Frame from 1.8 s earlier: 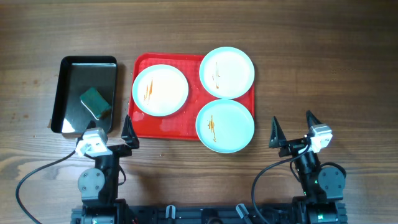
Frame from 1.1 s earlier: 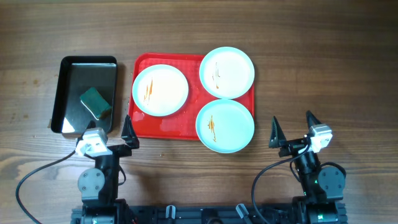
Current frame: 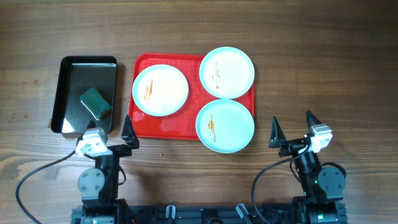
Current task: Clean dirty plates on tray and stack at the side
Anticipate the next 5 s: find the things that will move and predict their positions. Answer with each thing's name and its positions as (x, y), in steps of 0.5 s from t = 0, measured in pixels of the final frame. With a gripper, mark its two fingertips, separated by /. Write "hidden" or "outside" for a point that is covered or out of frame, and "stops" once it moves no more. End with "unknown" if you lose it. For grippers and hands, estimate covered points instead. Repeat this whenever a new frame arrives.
robot's left gripper: (93, 122)/(126, 116) (93, 122)/(126, 116) (93, 122)/(126, 116) (94, 120)/(127, 116) (83, 108)/(120, 104) (84, 92)/(121, 84) (98, 86)/(131, 76) (77, 79)/(108, 63) (68, 80)/(99, 63) (68, 81)/(99, 63) (70, 83)/(100, 66)
robot's right gripper: (274, 117)/(306, 112) (274, 117)/(306, 111) (274, 117)/(306, 111) (274, 116)/(307, 110) (275, 109)/(309, 99) (271, 73)/(305, 64) (262, 44)/(293, 42) (203, 50)/(230, 50) (170, 88)/(187, 87) (178, 82)/(193, 82) (183, 86)/(191, 86)

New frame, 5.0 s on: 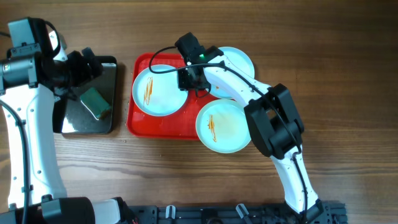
green and yellow sponge: (96, 103) (96, 103) (96, 103) (96, 104) (97, 105) (98, 107) (99, 102) (101, 93) (100, 91) (112, 93) (134, 95)
robot's left gripper: (70, 83)/(100, 66) (73, 86)/(102, 69) (81, 103)/(102, 87) (88, 112)/(106, 97) (89, 107)/(102, 96) (95, 103)/(97, 102) (97, 103)/(97, 103) (97, 83)/(97, 83) (97, 85)/(97, 85) (100, 82)/(100, 82) (145, 81)/(145, 81)

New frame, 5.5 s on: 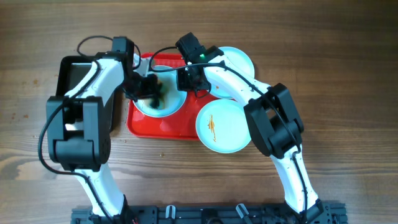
green and yellow sponge: (157, 97) (152, 91) (148, 85) (153, 88) (151, 96) (147, 101) (154, 100) (141, 88) (112, 88) (90, 86) (90, 86)
light blue plate: (160, 91) (159, 86) (158, 82) (157, 90) (156, 101) (154, 101) (156, 100) (155, 97) (153, 97) (155, 98) (171, 73)
robot's left gripper: (159, 96)/(159, 96) (144, 92)/(144, 92) (135, 84)/(135, 84) (157, 75)/(157, 75) (152, 91)/(152, 91) (141, 101)/(141, 101) (162, 90)/(162, 89) (137, 83)/(137, 83) (118, 80)/(118, 80) (85, 82)/(85, 82) (84, 81)/(85, 81)
robot's right gripper: (185, 88)/(185, 88) (182, 88)/(182, 88) (182, 89)/(182, 89) (184, 89)/(184, 89) (182, 99)/(182, 99) (181, 98)/(182, 98) (183, 97)/(183, 97) (182, 97)/(183, 97) (177, 95)/(183, 96) (182, 97)/(182, 97) (201, 70)/(201, 70)

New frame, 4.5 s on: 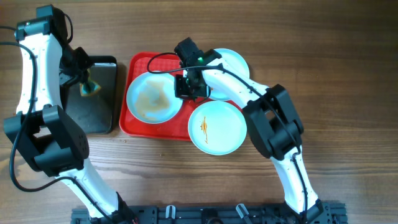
green and yellow sponge: (90, 86) (90, 86) (90, 86) (90, 86) (90, 86) (91, 85) (114, 80) (118, 79) stops
light blue plate: (155, 98) (171, 73) (172, 75) (171, 60) (171, 54) (168, 78) (266, 55) (287, 82) (290, 82) stops
robot's left gripper: (85, 82)/(85, 82) (84, 81)/(85, 81) (84, 81)/(85, 81) (84, 81)/(85, 81) (84, 81)/(85, 81) (87, 80)/(87, 80) (111, 74)/(111, 74) (115, 74)/(115, 74) stops
robot's right gripper: (182, 97)/(182, 97) (201, 70)/(201, 70) (195, 67)/(195, 67) (190, 59)/(190, 59) (185, 54)/(185, 54) (197, 60)/(197, 60) (301, 62)/(301, 62) (314, 94)/(314, 94) (291, 79)/(300, 85) (243, 87)/(252, 89) (246, 100)/(253, 101)

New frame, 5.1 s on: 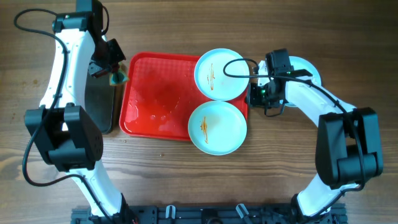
light blue plate: (218, 128) (218, 128) (218, 125) (219, 123) (212, 120) (196, 113) (179, 106) (168, 100) (166, 101) (161, 103) (160, 102)
robot's right gripper: (247, 101)/(252, 102) (247, 99)/(251, 100) (245, 100)/(245, 100) (239, 98)/(251, 100) (243, 125)/(251, 127) (245, 132)/(245, 132) (208, 110)/(208, 110) (195, 106)/(196, 106) (188, 93)/(195, 94) (189, 104)/(195, 103) (184, 99)/(190, 98)

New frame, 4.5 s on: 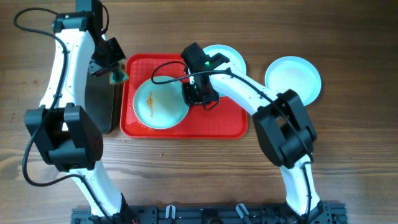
green and yellow sponge: (118, 75) (122, 81) (125, 87) (134, 93) (151, 105) (152, 104) (148, 88) (161, 108) (144, 105) (146, 86) (147, 94)
light blue plate: (161, 103) (160, 102) (160, 101) (159, 100) (160, 101) (158, 97) (157, 90) (160, 101) (154, 97) (157, 88) (157, 95)
robot's left gripper: (115, 69)/(115, 69) (115, 69)/(115, 69) (119, 74)/(119, 74) (132, 88)/(132, 88) (153, 101)/(153, 101) (155, 104)/(155, 104) (143, 80)/(143, 80) (161, 103)/(161, 103) (140, 100)/(140, 100) (143, 79)/(143, 79) (162, 88)/(162, 88)
robot's right gripper: (189, 104)/(195, 103) (184, 99)/(190, 98) (186, 99)/(186, 99) (186, 100)/(186, 100) (186, 99)/(186, 99) (185, 99)/(185, 99) (184, 97)/(184, 97) (186, 98)/(186, 98) (181, 100)/(181, 100) (183, 97)/(184, 97) (184, 98)/(185, 98)

